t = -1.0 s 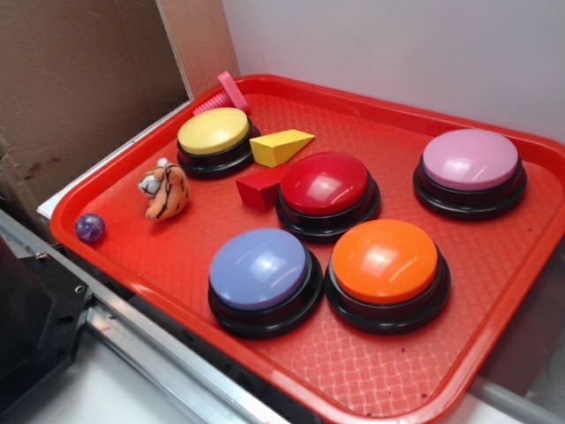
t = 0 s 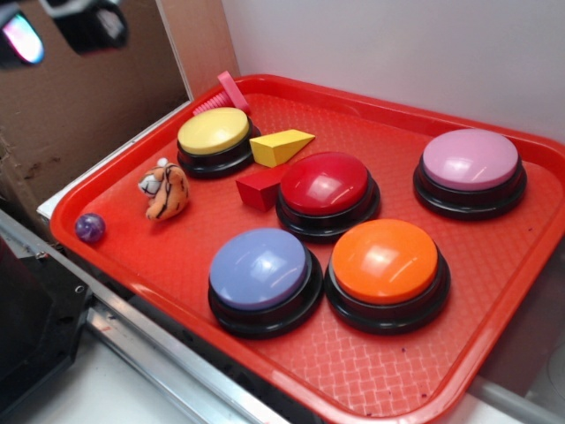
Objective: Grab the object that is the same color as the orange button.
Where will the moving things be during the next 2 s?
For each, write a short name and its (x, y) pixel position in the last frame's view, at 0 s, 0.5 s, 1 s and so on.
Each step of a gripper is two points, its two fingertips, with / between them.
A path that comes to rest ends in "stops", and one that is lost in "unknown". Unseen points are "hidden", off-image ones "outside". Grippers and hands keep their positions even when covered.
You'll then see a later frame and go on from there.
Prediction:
robot's right gripper: (39, 62)/(107, 48) (106, 143)/(170, 119) (139, 188)/(202, 169) (139, 191)/(198, 172) (155, 191)/(185, 183)

